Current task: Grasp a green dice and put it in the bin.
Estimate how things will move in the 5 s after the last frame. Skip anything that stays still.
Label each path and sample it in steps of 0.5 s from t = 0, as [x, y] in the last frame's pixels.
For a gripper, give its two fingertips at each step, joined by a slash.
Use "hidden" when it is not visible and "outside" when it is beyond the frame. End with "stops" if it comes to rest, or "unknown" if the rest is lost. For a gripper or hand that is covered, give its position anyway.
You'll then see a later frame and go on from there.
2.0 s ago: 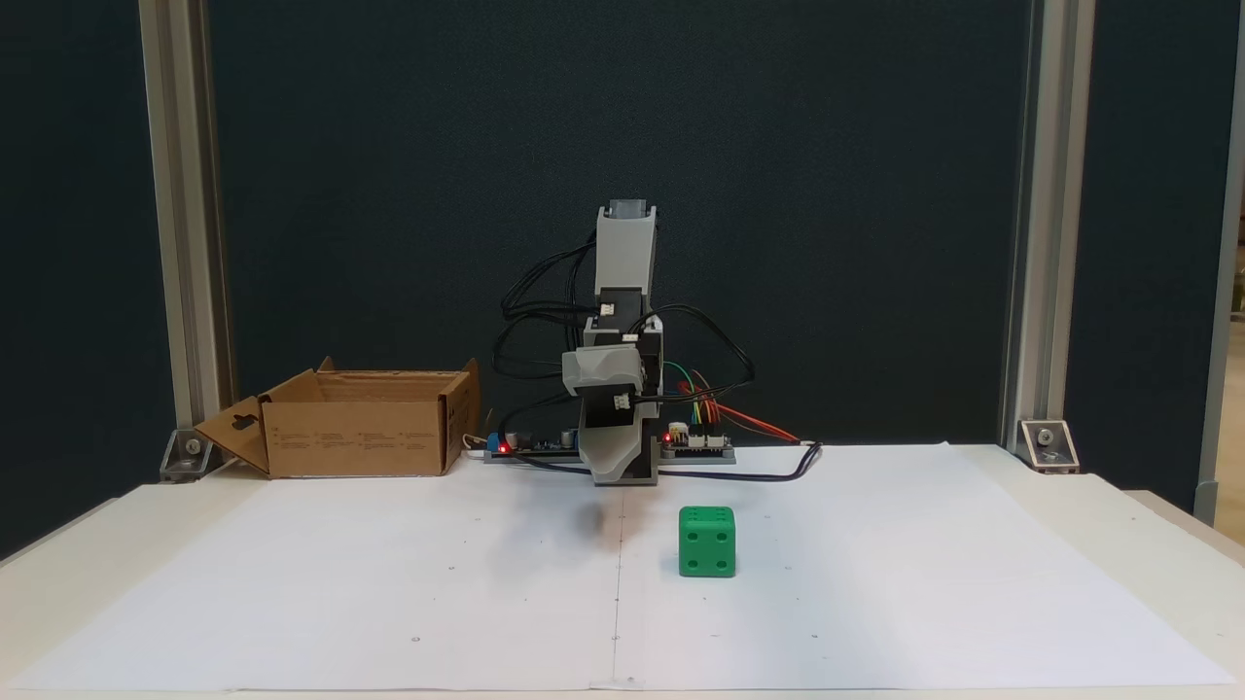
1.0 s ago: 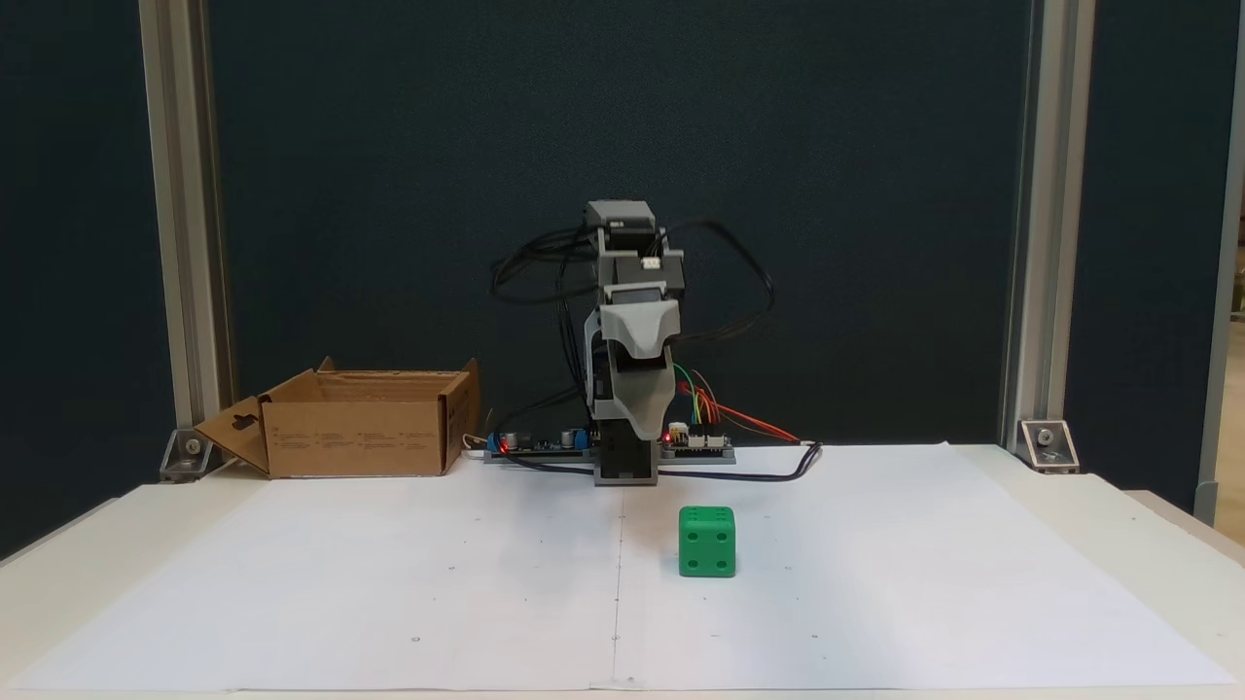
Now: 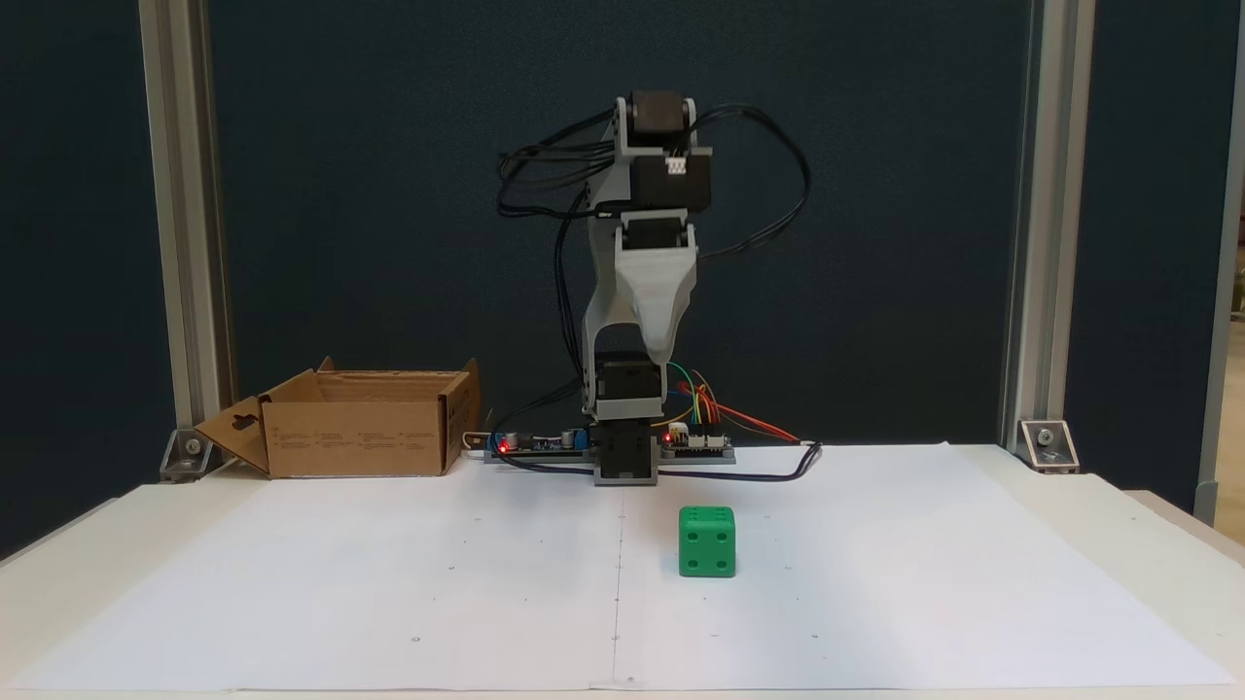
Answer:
gripper: [658, 366]/[663, 368] [717, 379]/[713, 377] [719, 386]/[717, 383] [729, 426]/[725, 420] [718, 457]/[723, 445] [719, 466]/[725, 452] [719, 502]/[726, 482] [711, 519]/[719, 494] [707, 531]/[717, 504] [706, 556]/[716, 524] [700, 574]/[711, 539]

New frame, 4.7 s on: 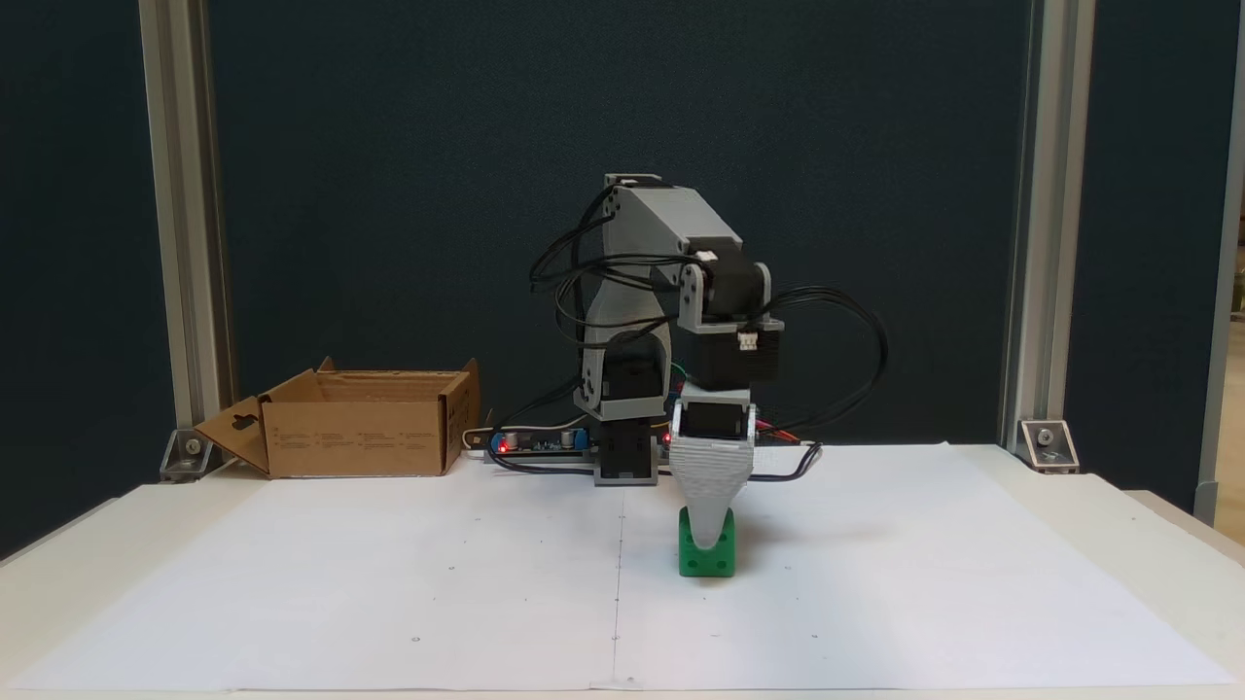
green dice: [706, 541] [706, 541] [706, 541] [706, 541] [704, 541] [696, 525] [642, 346] [501, 314] [387, 298] [377, 352] hidden
gripper: [705, 563]/[715, 530] [694, 580]/[707, 544] [690, 582]/[704, 547] [694, 588]/[706, 555] [699, 583]/[705, 565] [686, 565]/[694, 549] [621, 381]/[641, 378] [458, 343]/[495, 346] [361, 295]/[394, 303] [347, 355]/[377, 362] [335, 381]/[366, 389]

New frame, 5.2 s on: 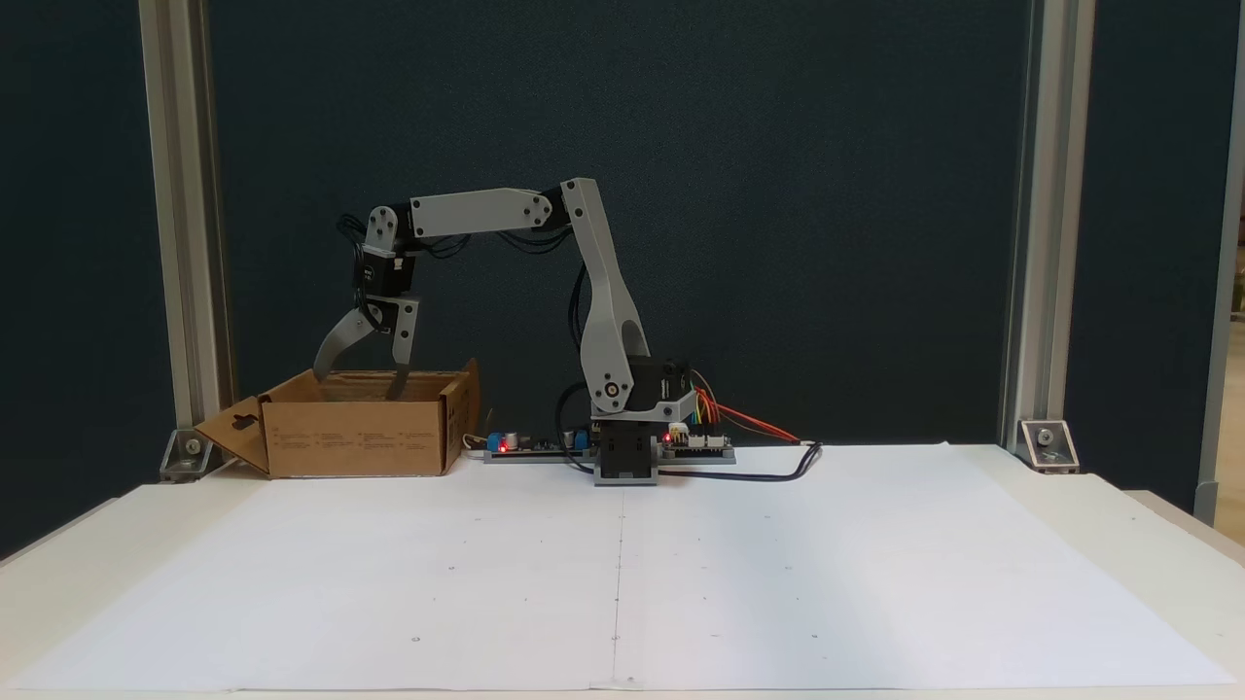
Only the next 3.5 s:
gripper: [314, 372]/[367, 386] [202, 234]/[264, 290] [408, 99]/[451, 193] [574, 292]/[593, 360] [606, 315]/[618, 392] [606, 279]/[617, 364] [593, 318]/[605, 399] [593, 359]/[605, 434]

